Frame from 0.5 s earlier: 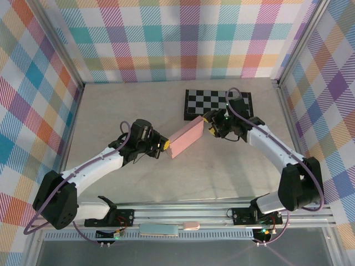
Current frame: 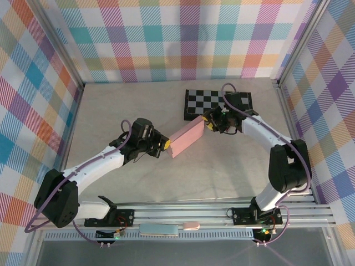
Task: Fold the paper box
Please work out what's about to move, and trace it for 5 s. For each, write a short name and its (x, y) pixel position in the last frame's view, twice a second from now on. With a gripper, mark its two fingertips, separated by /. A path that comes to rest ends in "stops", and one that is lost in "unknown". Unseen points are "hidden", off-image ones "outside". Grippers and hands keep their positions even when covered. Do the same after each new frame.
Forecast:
pink paper box: (186, 136) (187, 136) (189, 136) (190, 136) (189, 140) (188, 145) (190, 148) stops
robot's left gripper: (169, 142)/(169, 142) (170, 143)/(170, 143) (170, 144)/(171, 142) (171, 143)/(172, 141) (168, 142)/(173, 135) (162, 140)/(167, 133) (159, 139)/(164, 133) (141, 137)/(156, 128) (109, 134)/(129, 129) (115, 133)/(134, 132) (112, 135)/(130, 133)
robot's right gripper: (204, 118)/(207, 124) (204, 121)/(207, 126) (206, 121)/(211, 128) (189, 120)/(197, 131) (195, 136)/(200, 144) (192, 137)/(198, 147) (204, 148)/(214, 158) (232, 130)/(247, 143) (246, 147)/(267, 151) (236, 131)/(255, 132) (238, 128)/(256, 130)

